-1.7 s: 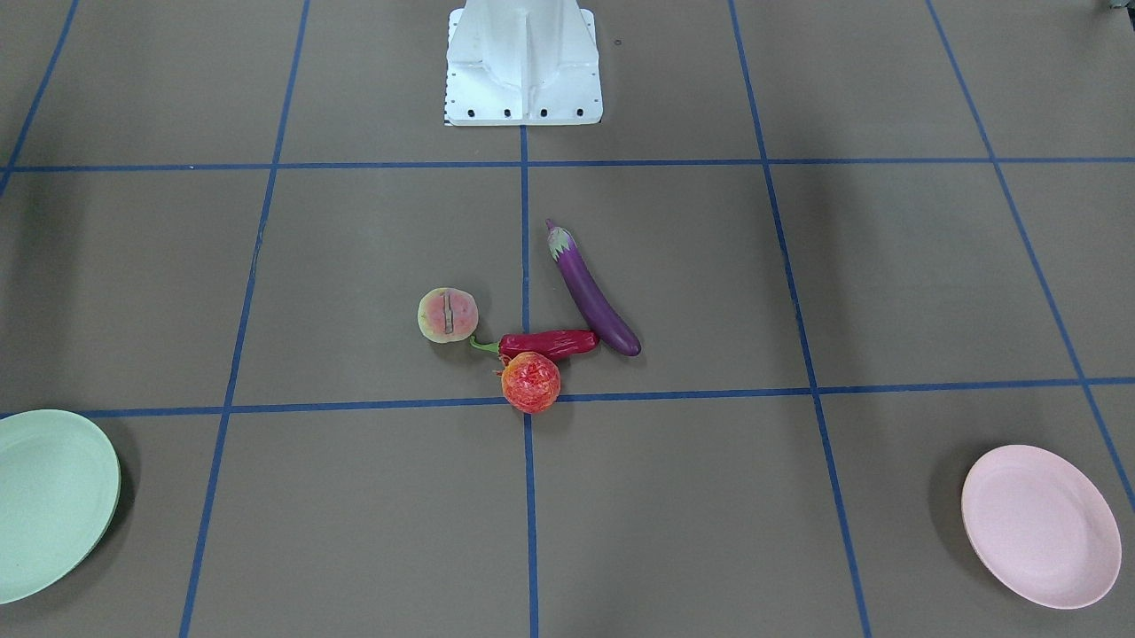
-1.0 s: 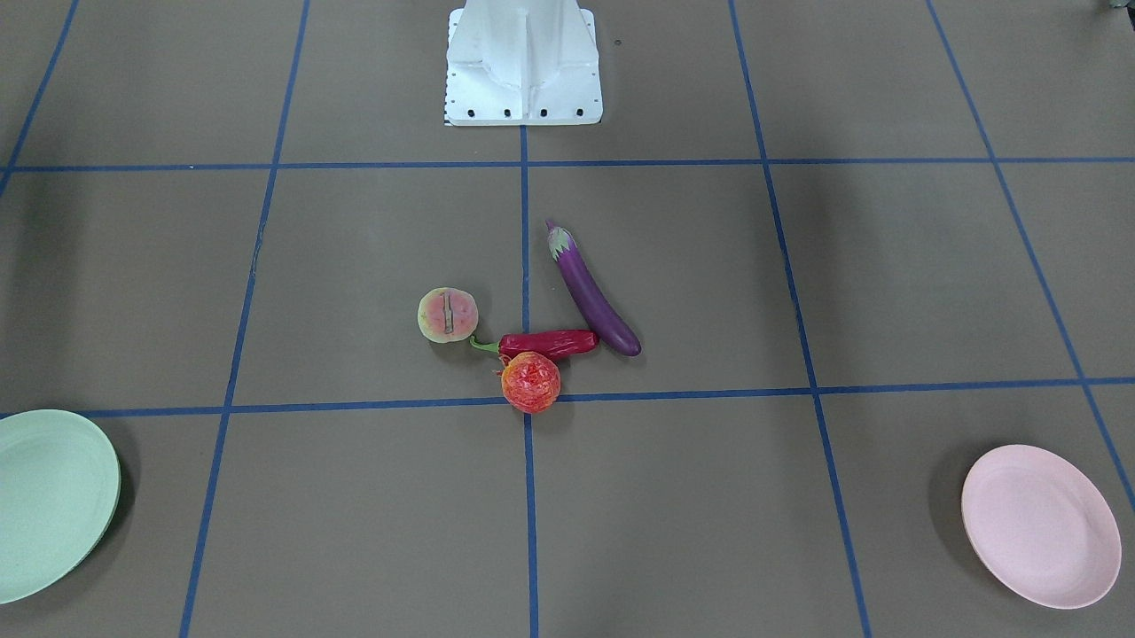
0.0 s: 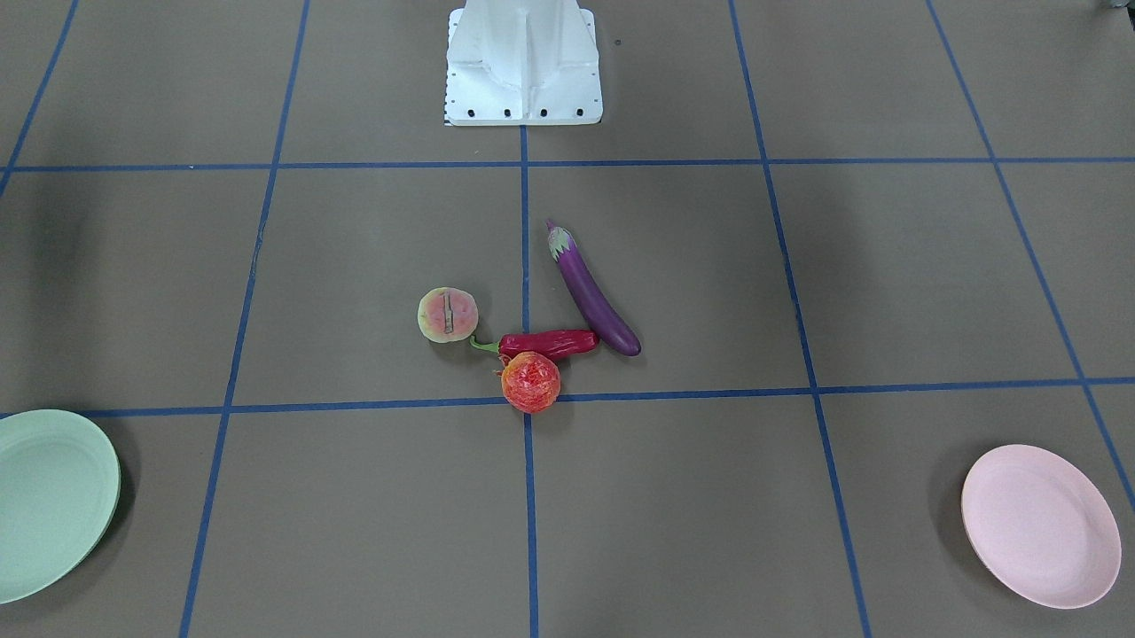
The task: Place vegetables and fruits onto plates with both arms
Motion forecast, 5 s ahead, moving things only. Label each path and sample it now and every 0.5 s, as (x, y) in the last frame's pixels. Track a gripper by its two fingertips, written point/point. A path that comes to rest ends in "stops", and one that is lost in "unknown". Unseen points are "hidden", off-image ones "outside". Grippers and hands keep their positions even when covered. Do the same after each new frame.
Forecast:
purple eggplant: (592, 292) (592, 292) (592, 292) (592, 292) (592, 292) (592, 292) (592, 292) (609, 297) (628, 301) (646, 306) (758, 359)
robot's left gripper: outside outside/(1087, 287) (977, 292)/(897, 289) (783, 273)/(712, 282) (679, 266)/(615, 278) (624, 278)/(564, 291) (608, 292)/(552, 304) (595, 297)/(559, 305) (591, 298)/(568, 303) (646, 304)/(620, 311) (770, 355)/(743, 363)
robot's right gripper: outside outside outside outside outside (50, 336)/outside (136, 325)/(55, 334) (223, 305)/(145, 312) (304, 292)/(228, 301) (400, 299)/(326, 306) (468, 324)/(398, 328)

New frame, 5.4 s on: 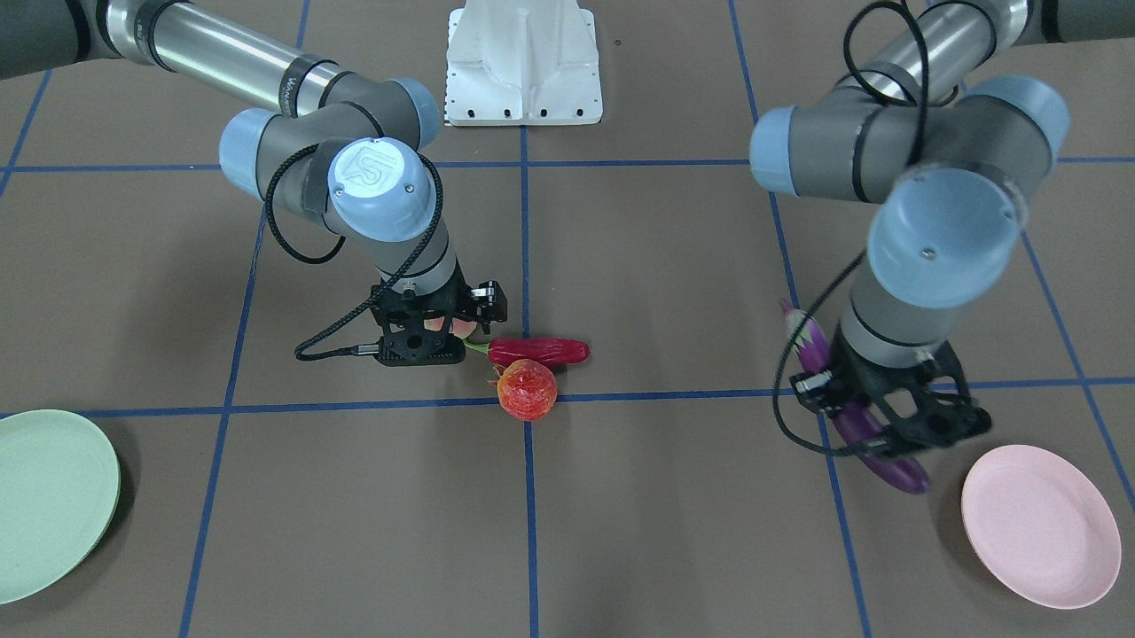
purple eggplant: (853, 404) (919, 453) (985, 502) (996, 506) (1006, 509) (1014, 512) (1021, 515) (1028, 517) stops
pale pink peach: (447, 314) (447, 314) (447, 314) (447, 314) (437, 316) (402, 326) (368, 335) (308, 359) (177, 422) (53, 508) hidden
robot's left gripper: (889, 423)/(860, 430) (973, 480)/(942, 486) (994, 499)/(963, 504) (1007, 504)/(976, 510) (1031, 508)/(1000, 513) (1064, 524)/(1033, 527) (1055, 524)/(1026, 526) (1080, 531)/(993, 533) (969, 512)/(890, 519) (803, 453)/(736, 476) (712, 400)/(663, 448)
robot's right gripper: (491, 330)/(424, 332) (492, 323)/(427, 322) (482, 325)/(417, 321) (477, 327)/(414, 323) (477, 321)/(420, 318) (470, 307)/(409, 301) (444, 322)/(377, 313) (352, 374)/(279, 360) (210, 444)/(124, 431) (75, 523)/outside outside

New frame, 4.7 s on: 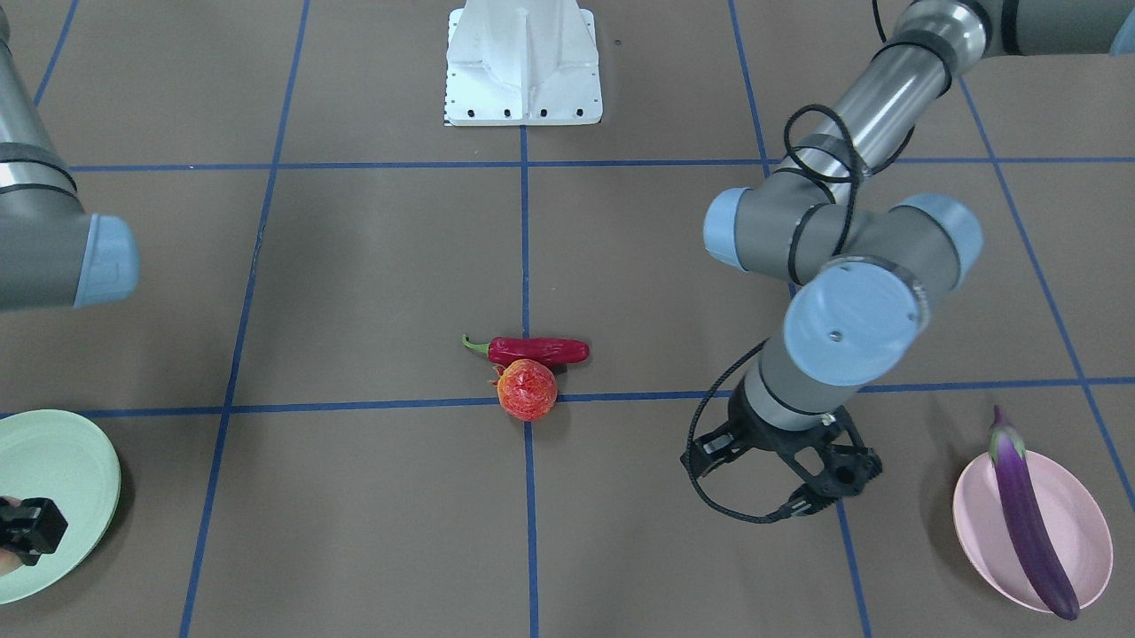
red chili pepper: (530, 351) (530, 351) (530, 351) (530, 351) (530, 351) (530, 351) (530, 351) (528, 346) (525, 341) (536, 339) (590, 347)
robot's left gripper: (757, 431)/(696, 466) (688, 379)/(650, 433) (645, 347)/(618, 404) (609, 332)/(587, 387) (605, 328)/(582, 382) (597, 325)/(575, 379) (584, 317)/(562, 369) (578, 320)/(560, 365) (574, 338)/(565, 362) (581, 351)/(576, 368) (629, 352)/(622, 370)
robot's right gripper: (26, 558)/outside outside outside outside outside outside outside outside outside outside (51, 450)/outside

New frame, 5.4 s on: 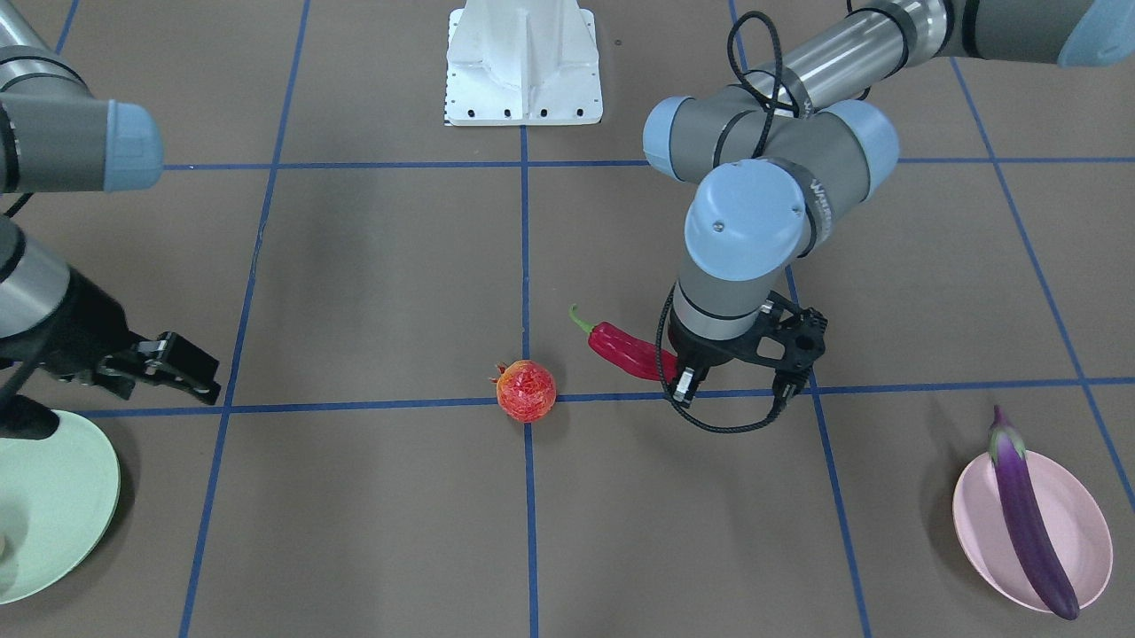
red chili pepper: (631, 353) (765, 390) (899, 426) (965, 450) (990, 468) (1009, 487) (1029, 505) (1053, 521) (1082, 528) stops
robot's left gripper: (695, 374)/(687, 392) (822, 418)/(811, 435) (966, 465)/(951, 481) (1029, 497)/(1012, 510) (1044, 515)/(1025, 525) (1054, 540)/(1034, 548) (1065, 564)/(1045, 572) (1126, 589)/(1102, 597) outside/(1123, 613) (1132, 603)/(1105, 607) outside/(1118, 598)
robot's right gripper: (215, 397)/(136, 393) (382, 384)/(307, 377) (495, 391)/(421, 381) (537, 385)/(466, 374) (552, 381)/(483, 370) (558, 380)/(488, 368) (561, 378)/(491, 367) (565, 376)/(495, 365) stops

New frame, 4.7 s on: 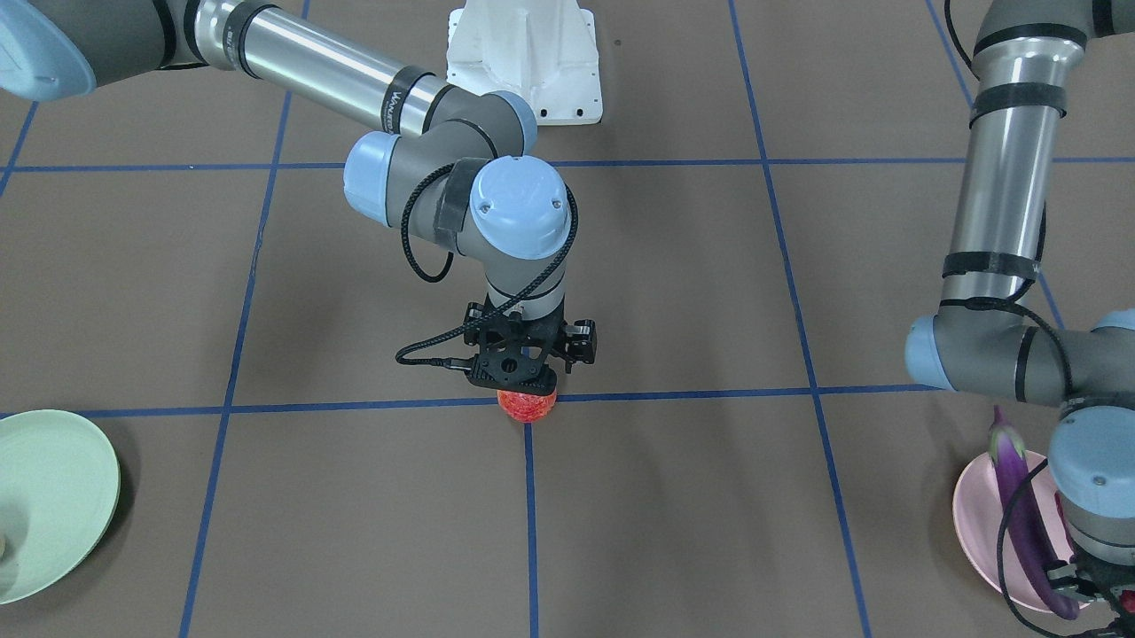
red chili pepper: (1085, 537) (1076, 530) (1067, 524) stops
red pomegranate: (527, 390) (527, 390) (527, 390) (526, 390) (525, 391) (523, 392) (495, 397) (466, 402) (329, 440) (119, 500) (74, 493)
robot's left gripper: outside/(1116, 604) outside/(1115, 590) outside/(1111, 583) outside/(1082, 582) outside/(1078, 583) outside/(1077, 584) outside/(1074, 594) (1131, 548)/(1037, 555) (1120, 477)/(1028, 479) outside/(1053, 432) outside/(1057, 423)
robot's right gripper: (569, 371)/(501, 360) (568, 371)/(500, 360) (561, 373)/(494, 363) (557, 382)/(491, 374) (557, 394)/(492, 389) (558, 397)/(494, 392) (564, 393)/(509, 390) (536, 387)/(472, 382) (386, 442)/(313, 443) (162, 495)/(78, 505) (61, 497)/outside

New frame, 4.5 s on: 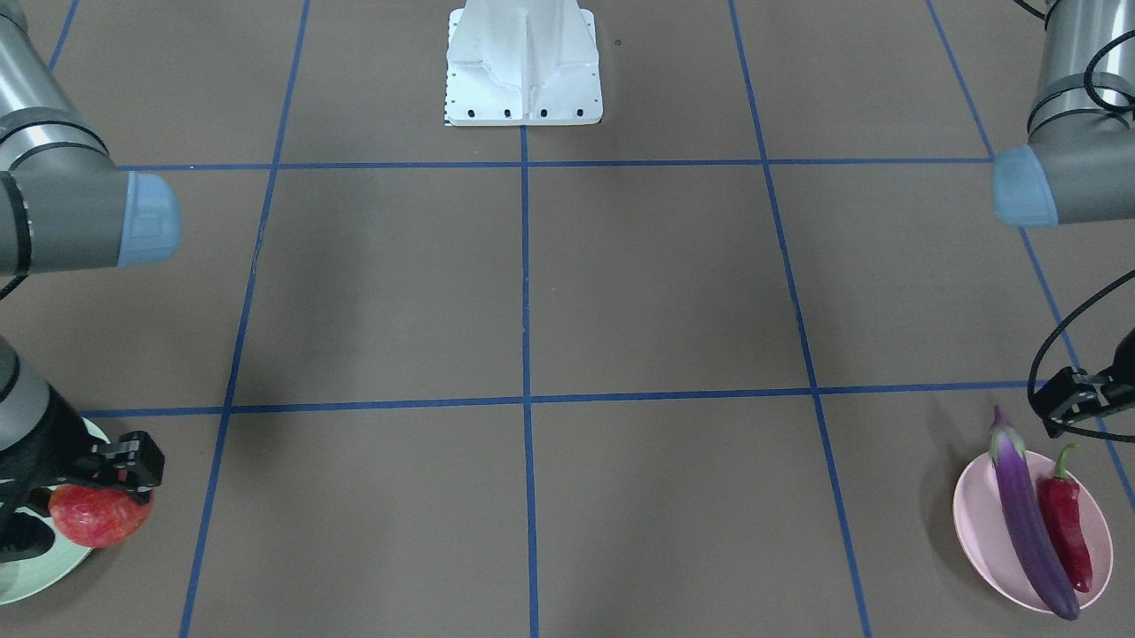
red pomegranate: (99, 505) (71, 492) (43, 479) (26, 467) (34, 461) (35, 457) stops
robot's left gripper: outside/(1053, 431) outside/(1058, 421) outside/(1102, 392) outside/(1133, 310) outside/(1132, 224) outside outside outside outside outside outside
robot's right gripper: (146, 496)/(62, 507) (58, 496)/outside (51, 472)/outside (61, 460)/outside (66, 451)/outside outside outside outside outside outside outside

